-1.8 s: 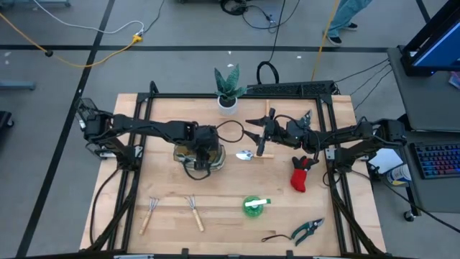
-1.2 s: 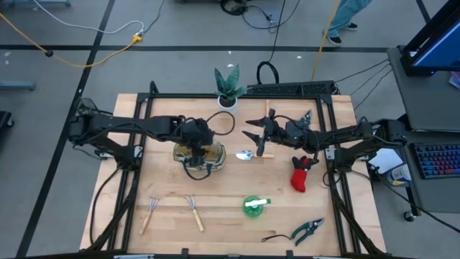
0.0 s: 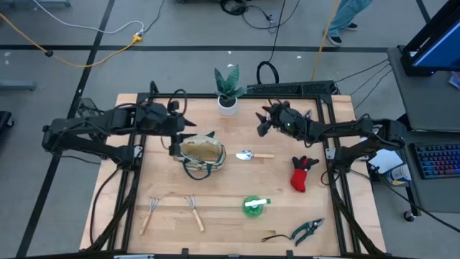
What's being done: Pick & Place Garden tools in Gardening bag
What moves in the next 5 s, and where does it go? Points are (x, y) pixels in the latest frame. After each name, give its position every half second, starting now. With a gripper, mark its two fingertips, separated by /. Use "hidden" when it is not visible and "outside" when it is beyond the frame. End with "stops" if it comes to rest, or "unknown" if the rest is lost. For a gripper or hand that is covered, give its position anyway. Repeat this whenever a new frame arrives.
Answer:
robot's left gripper: (197, 125)/(197, 134) (189, 120)/(190, 129) (186, 118)/(187, 127) stops
robot's right gripper: (256, 113)/(262, 108) (261, 107)/(268, 102) (264, 109)/(271, 106) (264, 114)/(271, 112) (266, 113)/(272, 111) (265, 113)/(270, 111) (265, 115)/(270, 112) (264, 118)/(269, 115) (265, 118)/(268, 116) (265, 119)/(266, 117) (261, 117)/(263, 116)

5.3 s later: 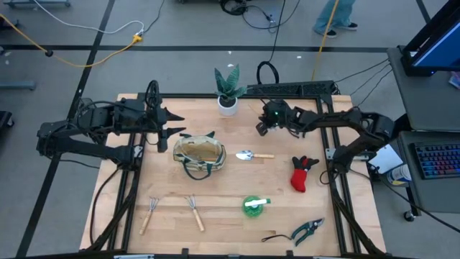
narrow trowel with wooden handle: (262, 118) (256, 122) (249, 126) (243, 129) (238, 133) (234, 137) (232, 140) stops
robot's left gripper: (185, 119)/(186, 128) (185, 119)/(186, 128) (185, 119)/(186, 128) (185, 119)/(186, 128) (185, 119)/(186, 128) (185, 119)/(186, 127) (201, 121)/(202, 129) (210, 128)/(210, 136) (224, 134)/(224, 142) (225, 138)/(226, 146) (224, 139)/(225, 147)
robot's right gripper: (259, 117)/(260, 116) (253, 122)/(254, 120) (245, 126)/(246, 124) (238, 131)/(239, 129) (233, 136)/(234, 134) (228, 140)/(228, 137) (229, 143)/(229, 140) (231, 145)/(231, 141) (233, 147)/(233, 143) (234, 146)/(234, 143) (235, 143)/(235, 140)

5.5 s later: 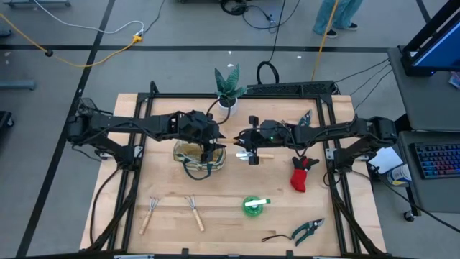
narrow trowel with wooden handle: (234, 141) (231, 141) (229, 140) (223, 140) (214, 141) (204, 144) (199, 145) (196, 147) (198, 149) (200, 150) (203, 151)
robot's left gripper: (226, 139)/(226, 147) (226, 139)/(226, 143) (223, 139)/(223, 143) (215, 137)/(215, 141) (199, 137)/(199, 141) (193, 142)/(193, 145) (188, 142)/(188, 146) (185, 144)/(185, 148) (191, 146)/(191, 149) (196, 147)/(196, 151) (197, 148)/(197, 152)

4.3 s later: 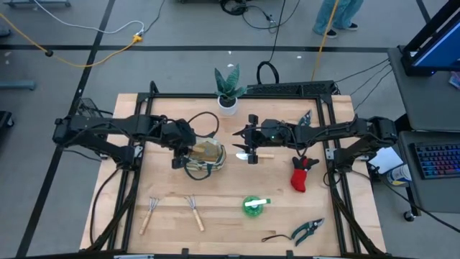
robot's left gripper: (193, 147)/(193, 150) (196, 148)/(196, 151) (199, 149)/(199, 152) (200, 151)/(200, 154) (200, 148)/(200, 151) (201, 152)/(201, 155) (200, 153)/(200, 156) (200, 152)/(200, 156) (201, 152)/(200, 157) (202, 151)/(202, 156) (203, 152)/(203, 153)

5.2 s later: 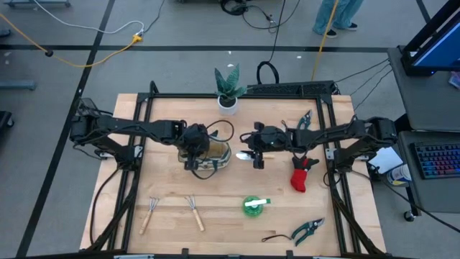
wide trowel with wooden handle: (254, 155) (254, 155) (254, 155) (254, 156) (254, 156) (254, 157) (253, 158) (250, 156) (246, 153) (243, 149) (242, 147)
robot's left gripper: (203, 152)/(203, 153) (207, 150)/(207, 151) (207, 150)/(207, 151) (207, 150)/(207, 151) (207, 150)/(207, 151) (207, 150)/(207, 151) (207, 149)/(207, 151) (205, 147)/(205, 148) (201, 143)/(201, 143) (196, 141)/(196, 141) (191, 138)/(191, 138)
robot's right gripper: (241, 151)/(242, 143) (249, 156)/(250, 148) (255, 159)/(256, 151) (262, 161)/(263, 154) (264, 162)/(265, 156) (265, 160)/(265, 157) (264, 160)/(264, 157) (260, 159)/(260, 156) (254, 157)/(254, 154) (253, 153)/(253, 150) (253, 151)/(253, 148)

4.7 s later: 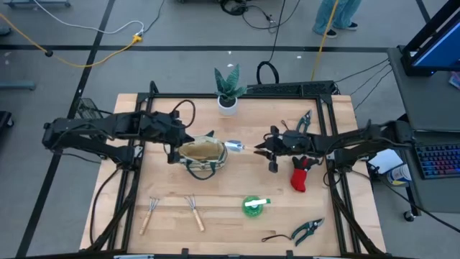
wide trowel with wooden handle: (243, 147) (241, 146) (238, 141) (236, 140) (234, 139) (228, 137) (226, 134) stops
robot's left gripper: (194, 140)/(194, 140) (191, 138)/(191, 138) (190, 137)/(190, 137) (190, 136)/(190, 136) (190, 136)/(190, 136) (190, 136)/(190, 136) (193, 133)/(193, 134) (208, 133)/(208, 134) (222, 125)/(222, 135) (228, 130)/(228, 139) (229, 129)/(229, 137)
robot's right gripper: (254, 151)/(254, 148) (251, 150)/(251, 147) (246, 143)/(246, 140) (245, 140)/(245, 136) (244, 142)/(244, 138) (233, 141)/(233, 137) (230, 137)/(230, 133) stops

